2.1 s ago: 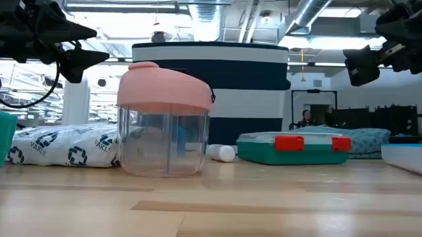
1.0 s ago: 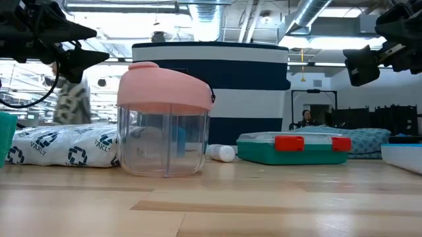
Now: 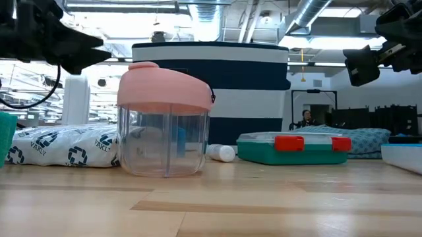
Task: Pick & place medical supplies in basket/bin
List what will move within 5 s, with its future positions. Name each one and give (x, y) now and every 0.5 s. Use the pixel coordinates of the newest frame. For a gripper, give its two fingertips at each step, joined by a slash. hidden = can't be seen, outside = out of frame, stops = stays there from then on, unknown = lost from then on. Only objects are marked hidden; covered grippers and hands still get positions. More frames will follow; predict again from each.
robot's left gripper: (111, 55)/(103, 46) (109, 56)/(98, 36) (110, 59)/(101, 38) (110, 60)/(102, 39) (110, 61)/(103, 39) (110, 61)/(103, 39) (109, 59)/(100, 36) (107, 57)/(95, 30) (98, 19)/outside (95, 14)/outside (89, 14)/outside
robot's right gripper: (374, 34)/(343, 55) (374, 34)/(343, 55) (371, 35)/(342, 56) (354, 43)/(333, 61) (334, 25)/(324, 52) outside/(308, 20) outside outside/(211, 15) (186, 6)/(194, 41) (184, 33)/(194, 64) (185, 39)/(195, 68)

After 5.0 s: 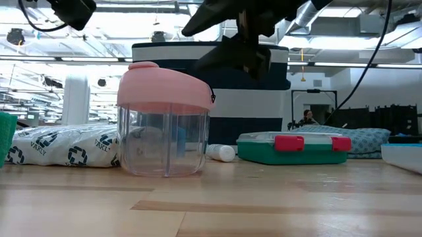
robot's left gripper: (89, 14)/outside (90, 23)/outside stops
robot's right gripper: (185, 39)/(195, 68) (192, 53)/(199, 80) (195, 57)/(202, 85) (186, 80)/(195, 106) (178, 68)/(186, 96) (175, 72)/(184, 98) (173, 83)/(182, 108) (172, 82)/(180, 108) (173, 89)/(178, 102) (175, 96)/(175, 97) (155, 53)/(155, 54)

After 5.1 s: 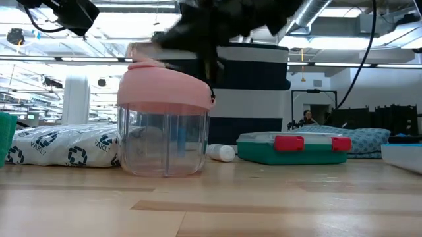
clear container with pink lid: (164, 120) (156, 123) (162, 117) (171, 87) (170, 51) (209, 3) (219, 16) hidden hidden hidden hidden
robot's left gripper: (90, 24)/outside (90, 25)/outside (91, 25)/outside (93, 26)/outside (95, 26)/(63, 0) (97, 27)/(67, 2) (98, 27)/(69, 3) outside outside outside outside
robot's right gripper: (152, 40)/(152, 40) outside outside outside outside outside outside outside (204, 6)/(204, 6) (187, 18)/(187, 18) (200, 38)/(200, 38)

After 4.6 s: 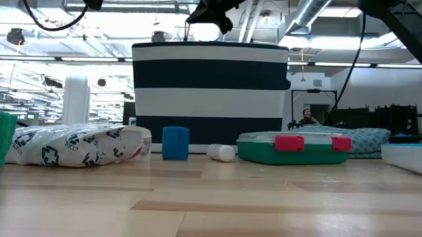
robot's right gripper: (188, 21)/(188, 21) (202, 40)/(202, 40) (203, 41)/(204, 41) (203, 41)/(203, 41) (203, 41)/(203, 41) (203, 41)/(203, 41) (203, 41)/(203, 41) (202, 40)/(202, 40) (201, 39)/(203, 42) (200, 36)/(206, 45) (214, 46)/(219, 53)

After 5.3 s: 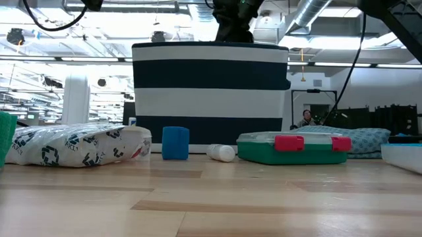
robot's left gripper: outside outside outside outside outside outside outside (119, 10)/outside (101, 34)/(82, 8) stops
robot's right gripper: (215, 47)/(219, 53) (212, 43)/(216, 50) outside/(226, 2) outside outside outside/(249, 1) (198, 21)/(195, 27) (181, 56)/(179, 59) (175, 85)/(172, 87) (169, 95)/(166, 96) (172, 110)/(170, 111)

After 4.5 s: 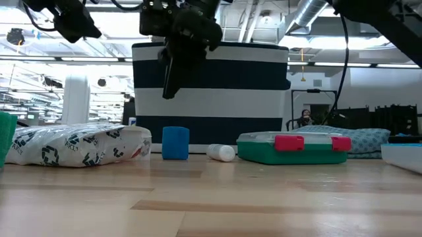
blue bandage roll: (175, 143) (175, 143) (175, 143) (175, 143) (175, 143) (176, 143) (177, 143) (179, 143) (182, 143) (190, 138) (199, 103)
robot's right gripper: (169, 95)/(166, 96) (172, 110)/(170, 111) (173, 114)/(170, 114) (178, 120)/(174, 118) (174, 118)/(171, 118) (177, 118)/(172, 119) (181, 141)/(175, 139) (177, 140)/(173, 138) (179, 140)/(177, 139) (190, 137)/(187, 137) (198, 99)/(196, 101)

